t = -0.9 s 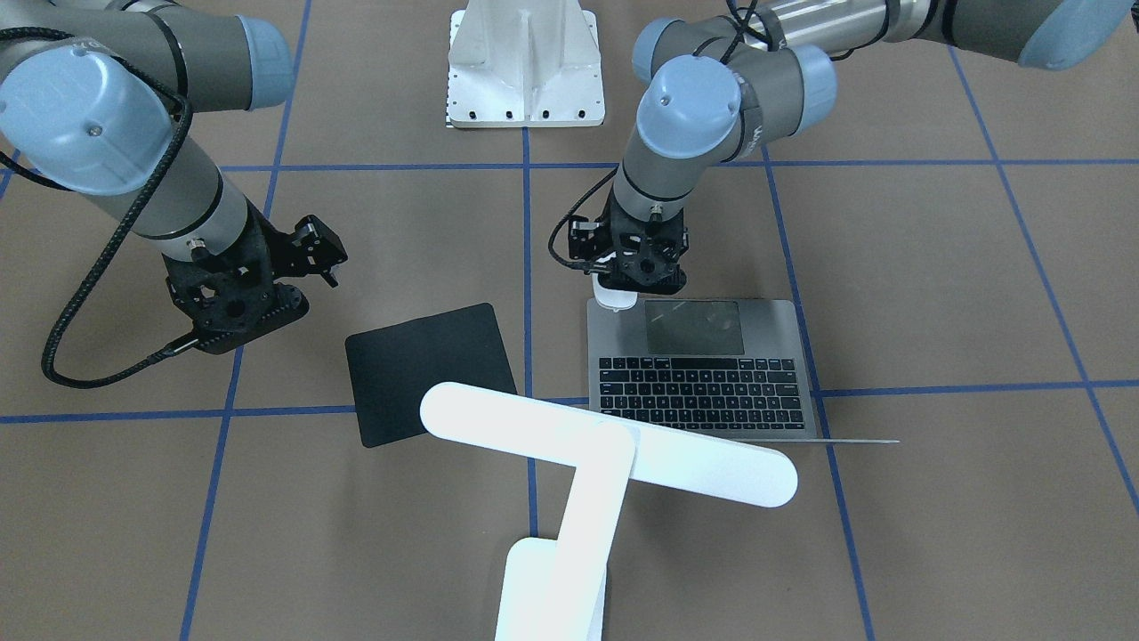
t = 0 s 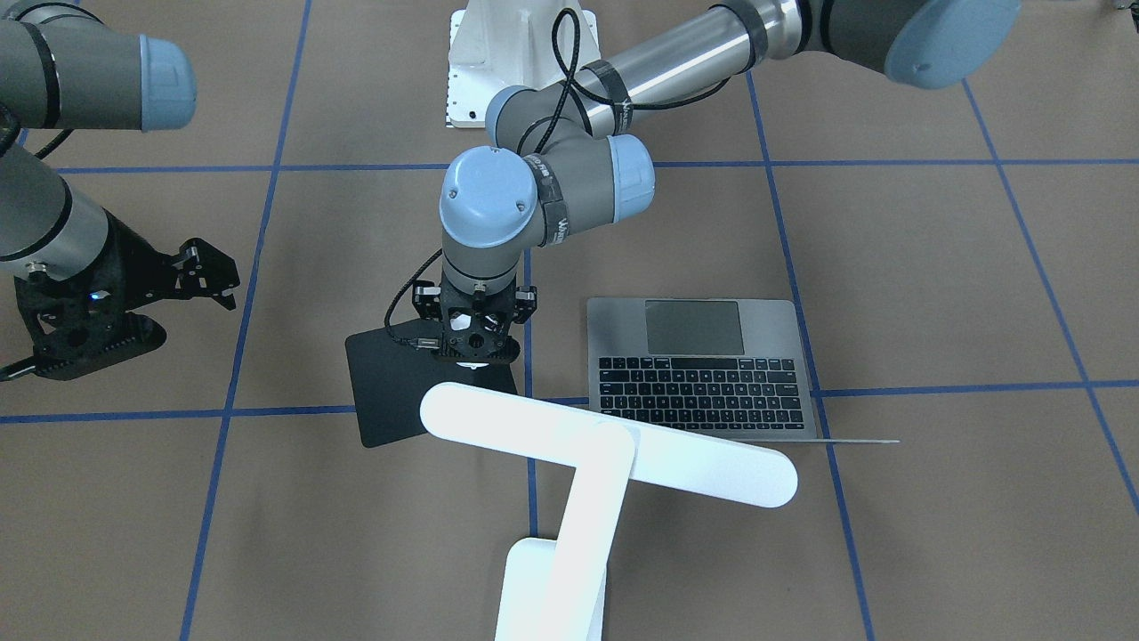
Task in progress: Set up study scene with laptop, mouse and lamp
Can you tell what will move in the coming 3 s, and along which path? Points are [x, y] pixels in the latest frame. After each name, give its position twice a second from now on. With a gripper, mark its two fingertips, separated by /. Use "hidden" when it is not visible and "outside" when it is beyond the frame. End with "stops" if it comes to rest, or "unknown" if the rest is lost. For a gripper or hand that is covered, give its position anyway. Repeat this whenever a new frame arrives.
robot's left gripper: [501, 323]/[456, 320] [490, 329]/[442, 325] [512, 324]/[444, 318] [678, 275]/[606, 265] [968, 315]/[884, 296] outside outside
robot's right gripper: [237, 300]/[154, 330] [199, 308]/[112, 341] [78, 334]/outside outside outside outside outside

